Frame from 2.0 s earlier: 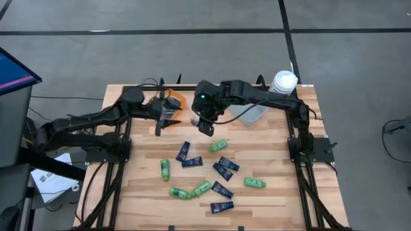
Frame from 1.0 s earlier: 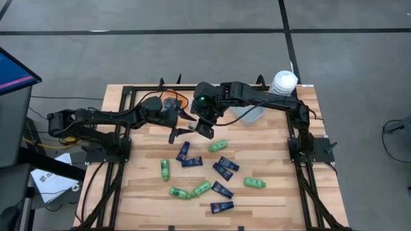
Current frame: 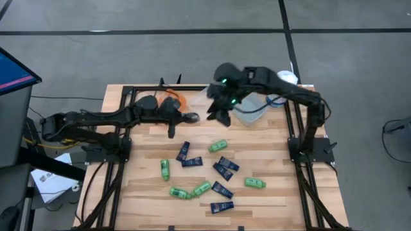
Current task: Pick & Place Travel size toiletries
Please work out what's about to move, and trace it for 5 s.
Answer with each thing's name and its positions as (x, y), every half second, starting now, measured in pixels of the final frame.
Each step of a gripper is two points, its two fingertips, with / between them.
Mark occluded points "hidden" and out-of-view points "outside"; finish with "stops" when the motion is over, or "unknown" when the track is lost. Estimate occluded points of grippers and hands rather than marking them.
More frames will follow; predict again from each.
dark item in clear wrapper: (191, 118) (169, 99) (170, 101) stops
robot's left gripper: (189, 116)/(189, 116) (168, 98)/(169, 99) (171, 104)/(171, 104) (167, 100)/(172, 104) (169, 102)/(170, 103) (165, 107)/(165, 107) (166, 104)/(168, 106) (158, 94)/(165, 98) (150, 92)/(154, 97) stops
robot's right gripper: (209, 118)/(210, 112) (225, 104)/(225, 99) (225, 109)/(226, 105) (225, 109)/(226, 105) (225, 110)/(225, 105) (224, 113)/(224, 109) (226, 113)/(227, 109) (216, 130)/(215, 120) (213, 142)/(212, 134) (227, 142)/(226, 136) (222, 152)/(219, 140)

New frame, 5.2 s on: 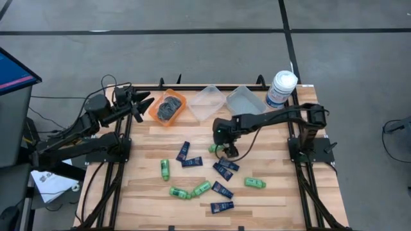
small green bottle: (218, 146) (218, 146) (219, 138) (229, 113) (241, 99) (241, 104) stops
robot's right gripper: (222, 151)/(220, 139) (221, 151)/(220, 141) (223, 146)/(222, 141) (230, 110)/(232, 105) (243, 103)/(247, 99) (244, 111)/(248, 106) (242, 108)/(248, 102) (247, 128)/(251, 119) (256, 168)/(258, 158) (254, 186)/(256, 173) (253, 188)/(255, 176)

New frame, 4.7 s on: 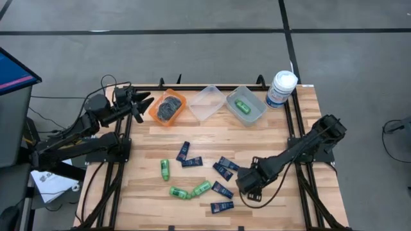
robot's left gripper: (151, 93)/(155, 98) (151, 93)/(155, 98) (151, 93)/(155, 98) (151, 93)/(155, 98) (151, 93)/(155, 98) (151, 93)/(155, 98) (151, 93)/(155, 98) (166, 122)/(167, 128) (166, 154)/(169, 161) (160, 163)/(168, 166) (162, 166)/(171, 168)
robot's right gripper: (251, 189)/(253, 176) (253, 188)/(255, 175) (253, 184)/(254, 178) (246, 153)/(247, 148) (242, 107)/(246, 104) (242, 103)/(246, 100) (241, 105)/(247, 100) (241, 99)/(248, 93) (242, 95)/(249, 89) (240, 95)/(247, 89) (240, 95)/(245, 88)

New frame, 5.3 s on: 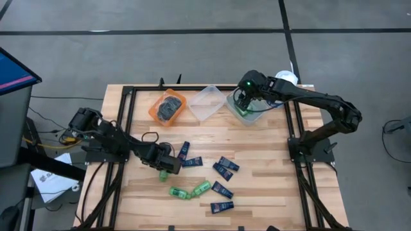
small green bottle: (164, 171) (167, 165) (175, 138) (182, 103) (193, 94) (197, 90) (198, 88) (200, 88) (202, 88) stops
robot's left gripper: (162, 167)/(170, 169) (164, 165)/(171, 167) (170, 127)/(175, 127) (180, 96)/(183, 95) (192, 87)/(193, 86) (196, 85)/(196, 83) (197, 84)/(198, 82) (197, 83)/(198, 82) (198, 82)/(199, 80) (201, 82)/(202, 81) (201, 82)/(202, 81)
robot's right gripper: (239, 94)/(245, 87) (236, 95)/(242, 88) (218, 102)/(222, 96) (207, 110)/(210, 99) (205, 107)/(208, 96) (206, 103)/(210, 92) (206, 101)/(210, 89) (205, 97)/(210, 86) (202, 97)/(207, 86) (201, 99)/(205, 88) (203, 95)/(205, 90)

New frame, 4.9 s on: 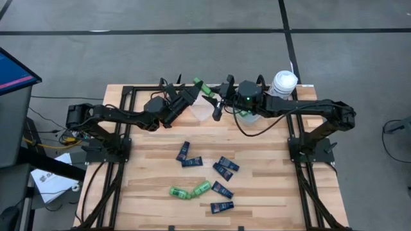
small green bottle: (204, 87) (206, 87) (213, 84) (228, 93) (242, 103) (246, 104) stops
robot's left gripper: (201, 82)/(202, 81) (201, 82)/(202, 81) (199, 81)/(202, 81) (194, 83)/(196, 83) (183, 83)/(185, 83) (185, 85)/(186, 85) (189, 109)/(193, 115) (182, 163)/(178, 174) (188, 184)/(184, 196) (184, 191)/(182, 203) (183, 190)/(181, 202)
robot's right gripper: (202, 95)/(205, 89) (204, 94)/(206, 90) (213, 90)/(215, 87) (240, 96)/(242, 94) (251, 110)/(253, 108) (252, 111)/(256, 107) (252, 107)/(258, 99) (252, 103)/(258, 96) (251, 105)/(257, 98) stops

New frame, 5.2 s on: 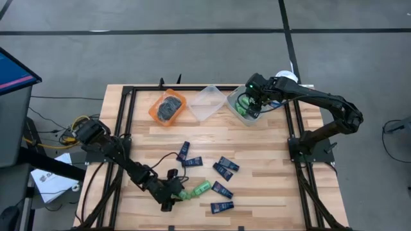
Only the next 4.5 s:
small green bottle: (180, 194) (180, 192) (184, 166) (188, 146) (192, 135) (197, 136) (201, 137) (203, 139) (204, 137) (224, 118)
robot's left gripper: (183, 190)/(181, 201) (183, 190)/(182, 197) (187, 163)/(188, 170) (192, 127)/(194, 132) (197, 133)/(196, 136) (204, 137)/(203, 140) (208, 136)/(207, 139) (207, 136)/(206, 139) (208, 135)/(206, 139) (202, 124)/(200, 130)
robot's right gripper: (252, 106)/(257, 99) (251, 107)/(255, 100) (234, 114)/(237, 107) (213, 119)/(212, 109) (209, 134)/(205, 122) (208, 138)/(204, 126) (211, 141)/(206, 130) (210, 138)/(208, 133) (210, 137)/(208, 133) (229, 128)/(227, 124)

